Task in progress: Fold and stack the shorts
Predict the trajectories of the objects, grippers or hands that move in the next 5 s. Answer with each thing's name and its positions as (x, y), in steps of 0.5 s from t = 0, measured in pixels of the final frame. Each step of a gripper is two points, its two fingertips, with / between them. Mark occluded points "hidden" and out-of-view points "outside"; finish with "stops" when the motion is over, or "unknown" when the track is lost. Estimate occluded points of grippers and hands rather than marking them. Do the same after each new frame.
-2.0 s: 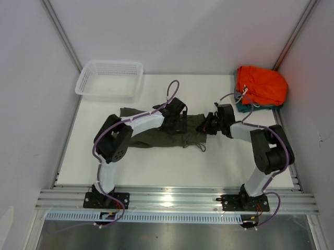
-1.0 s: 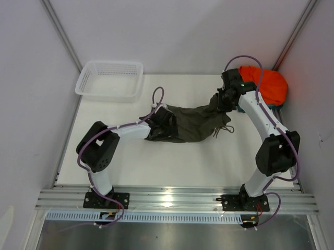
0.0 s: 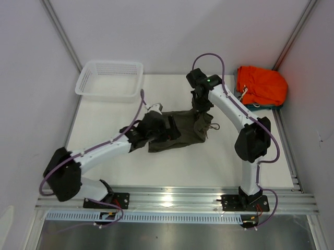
olive green shorts: (180, 129) (177, 129) (176, 129) (171, 131) (169, 132) (170, 132) (177, 130) (186, 129) (190, 126) (183, 125) (176, 128)
robot's left gripper: (164, 137)/(180, 134) (140, 138)/(152, 133) (144, 138)/(152, 134) (149, 137)/(154, 134) (150, 137)/(155, 135) (148, 138)/(153, 136) (148, 138)/(148, 138) (145, 138)/(148, 137) (148, 139)/(150, 138) (151, 138)/(153, 137) (152, 138)/(154, 137)
robot's right gripper: (203, 112)/(203, 112) (202, 113)/(202, 113) (198, 113)/(199, 113) (185, 114)/(185, 114) (174, 119)/(174, 119) (184, 120)/(184, 120) (210, 114)/(210, 114) (224, 111)/(224, 111) (223, 107)/(223, 107) (206, 99)/(206, 99) (188, 107)/(188, 107)

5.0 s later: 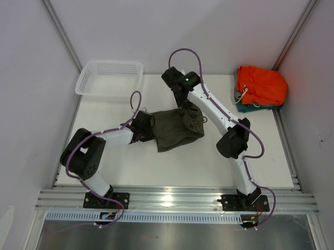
olive green shorts: (176, 128) (175, 130) (174, 131) (173, 131) (172, 131) (171, 129) (171, 129) (170, 130) (166, 135) (168, 136) (168, 137)
robot's left gripper: (152, 138)/(154, 137) (153, 137)/(154, 137) (153, 138)/(155, 137) (153, 138)/(155, 138) (151, 140)/(153, 139) (143, 137)/(145, 137) (149, 120)/(151, 119) (157, 123)/(158, 122) (153, 121)/(154, 121) (153, 119)/(154, 119) (166, 108)/(167, 108)
robot's right gripper: (188, 107)/(188, 107) (173, 118)/(173, 118) (164, 122)/(165, 122) (164, 120)/(166, 120) (160, 124)/(170, 121) (166, 108)/(174, 110) (169, 127)/(170, 127) (161, 134)/(162, 134) (157, 148)/(158, 148) (158, 143)/(161, 143) (178, 126)/(181, 127)

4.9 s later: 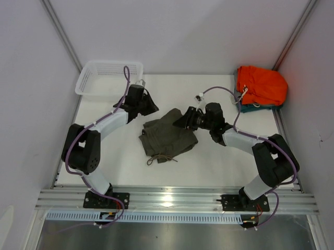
robot's left gripper: (157, 110)/(158, 109) (181, 108)/(182, 108) (185, 118)/(186, 117) (186, 116)/(187, 116) (185, 99)/(191, 99) (169, 120)/(180, 118) (168, 136)/(179, 133) (169, 135)/(180, 132) (170, 135)/(180, 132) (170, 138)/(181, 134) (166, 139)/(177, 135)
robot's right gripper: (173, 124)/(176, 125) (179, 133)/(181, 134) (186, 141)/(186, 141) (189, 145)/(192, 146) (193, 126)/(202, 129) (192, 124)/(199, 129) (188, 124)/(193, 130) (191, 133)/(195, 140) (189, 141)/(194, 148) (186, 139)/(191, 146) (194, 149)/(195, 150)

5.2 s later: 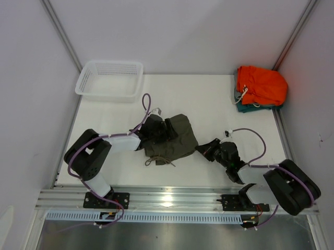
robot's left gripper: (166, 138)/(177, 135) (164, 138)/(176, 135) (164, 137)/(176, 135) (164, 138)/(177, 136) (162, 144)/(174, 143) (156, 149)/(169, 148) (154, 149)/(168, 149) (157, 145)/(171, 151) (167, 147)/(179, 157) (175, 150)/(187, 161) (173, 150)/(185, 160)
robot's right gripper: (196, 147)/(196, 147) (198, 147)/(200, 149) (196, 143)/(204, 149) (191, 141)/(200, 147) (188, 140)/(196, 144) (184, 138)/(191, 142) (185, 146)/(186, 146) (185, 146)/(185, 146) (186, 145)/(186, 145) stops

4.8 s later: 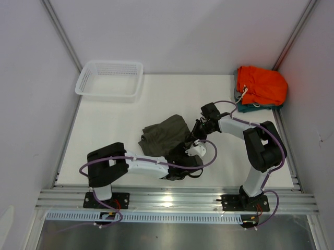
olive green shorts: (166, 140) (167, 140) (168, 140) (171, 140) (178, 139) (180, 139) (180, 139) (180, 140) (179, 141) (178, 141) (176, 142)
robot's left gripper: (176, 151)/(187, 161) (166, 149)/(178, 157) (171, 153)/(172, 154) (176, 154)/(177, 154) (185, 151)/(185, 151) (188, 150)/(188, 150) (188, 151)/(188, 151) (189, 152)/(189, 152) (187, 152)/(187, 153) (189, 153)/(189, 154) (183, 149)/(194, 159)
robot's right gripper: (186, 143)/(186, 143) (187, 142)/(187, 142) (187, 141)/(187, 142) (185, 138)/(196, 148) (185, 141)/(195, 151) (187, 139)/(196, 151) (183, 138)/(191, 150) (182, 137)/(189, 149) (181, 139)/(189, 149) (178, 140)/(186, 150) (180, 145)/(183, 148)

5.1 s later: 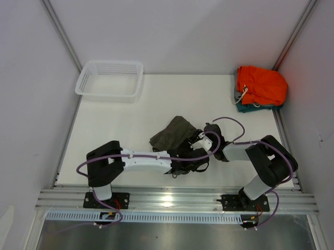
olive green shorts: (176, 142) (176, 142) (175, 142) (175, 142) (178, 131) (187, 110) (200, 92) (216, 81) (231, 69) (244, 55) (257, 51)
robot's left gripper: (183, 150)/(194, 160) (178, 155)/(189, 166) (174, 159)/(185, 172) (163, 144)/(177, 153) (153, 142)/(169, 147) (153, 143)/(168, 148) (152, 143)/(168, 149) (153, 144)/(168, 149) (155, 146)/(170, 152) stops
robot's right gripper: (180, 145)/(183, 148) (181, 142)/(184, 146) (180, 142)/(183, 146) (179, 143)/(181, 145) (183, 131)/(184, 132) (192, 108)/(192, 108) (205, 89)/(205, 90) (217, 72)/(217, 73) (235, 59)/(235, 60) (247, 43)/(247, 44) (263, 43)/(263, 43)

